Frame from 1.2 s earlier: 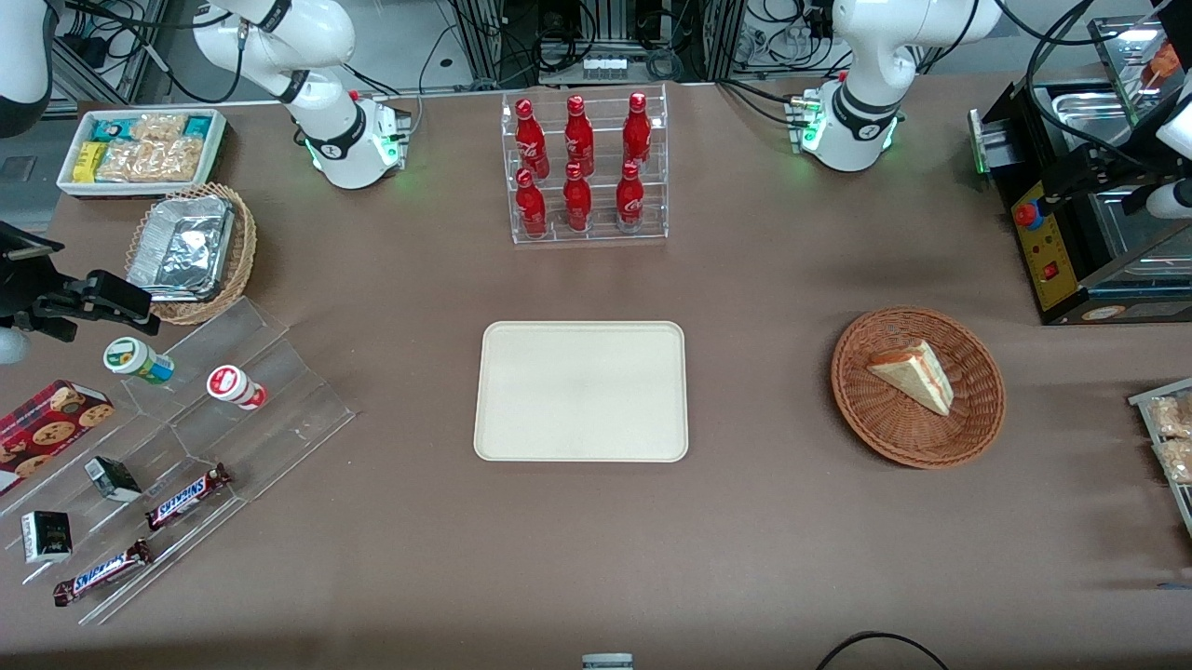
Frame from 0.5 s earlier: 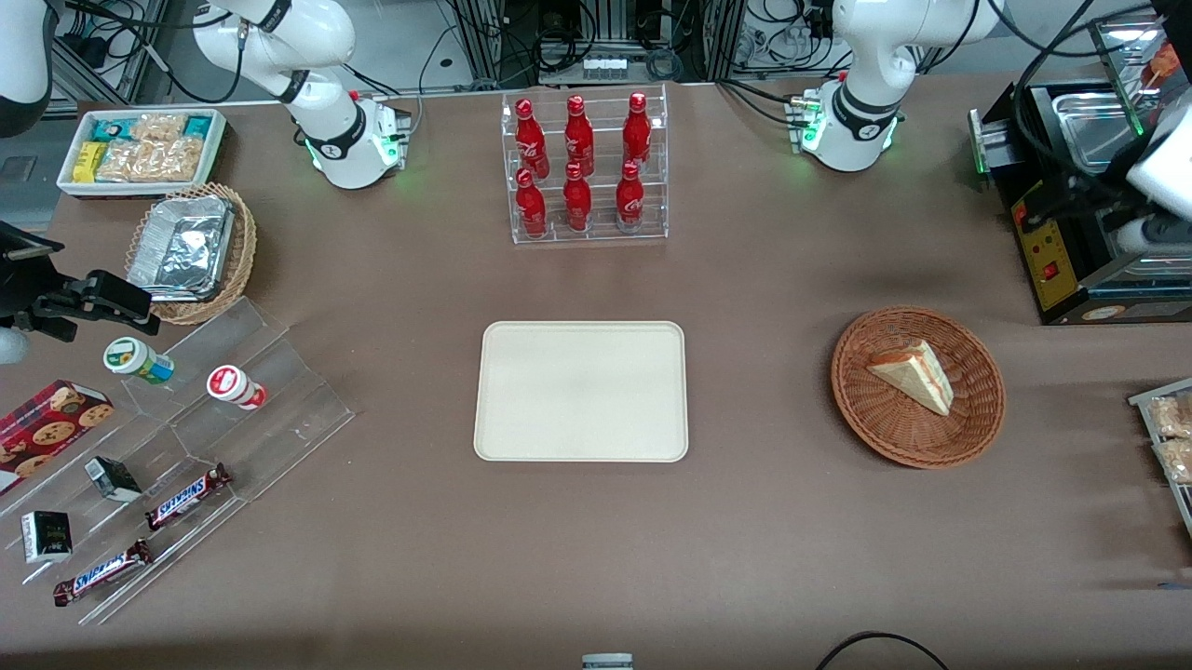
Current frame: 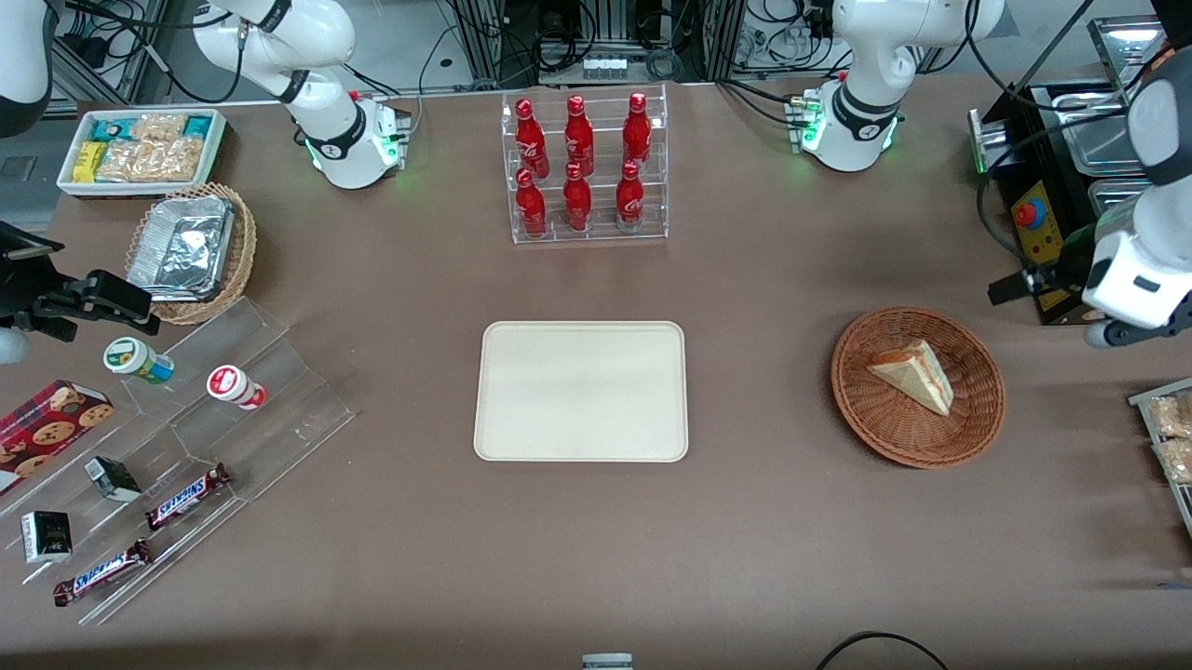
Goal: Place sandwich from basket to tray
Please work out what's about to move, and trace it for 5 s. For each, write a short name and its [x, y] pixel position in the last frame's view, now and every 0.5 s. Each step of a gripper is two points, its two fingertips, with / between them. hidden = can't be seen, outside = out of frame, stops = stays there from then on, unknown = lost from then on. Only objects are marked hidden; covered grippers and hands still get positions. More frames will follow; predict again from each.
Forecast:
triangular sandwich: [915, 376] [915, 376] [915, 376] [915, 376] [915, 376] [915, 376] [907, 374] [875, 368] [843, 362] [779, 366] [693, 369]
gripper: [994, 298]/[1057, 278] [966, 344]/[1005, 305] [932, 360]/[960, 318] [925, 375]/[947, 332] [912, 370]/[934, 330] [910, 370]/[929, 333] [913, 365]/[919, 354] [915, 347]/[923, 337] [861, 332]/[872, 323] [771, 327]/[784, 322] [677, 336]/[691, 333]

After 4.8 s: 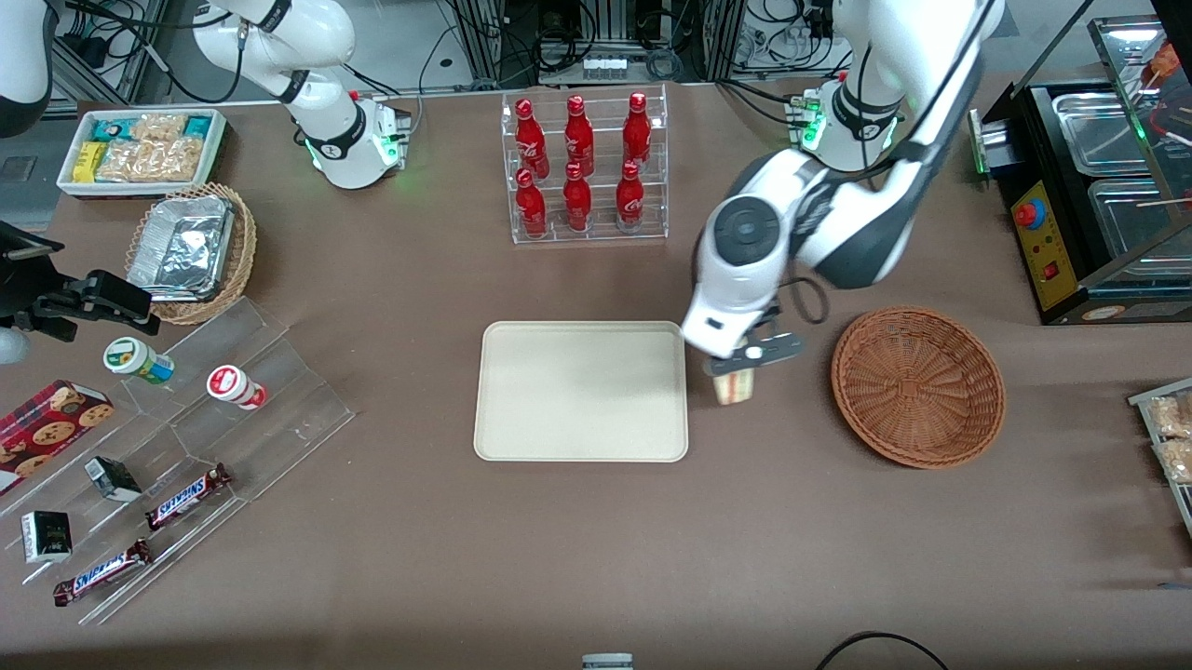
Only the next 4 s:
triangular sandwich: [732, 372] [654, 367] [639, 370] stops
gripper: [723, 337]/[736, 333] [652, 337]/[664, 335] [635, 344]/[647, 343] [639, 357]/[653, 356] [621, 364]/[666, 359] [635, 352]/[689, 336] [732, 324]/[794, 298] [850, 276]/[921, 251] [955, 237]/[1030, 220]

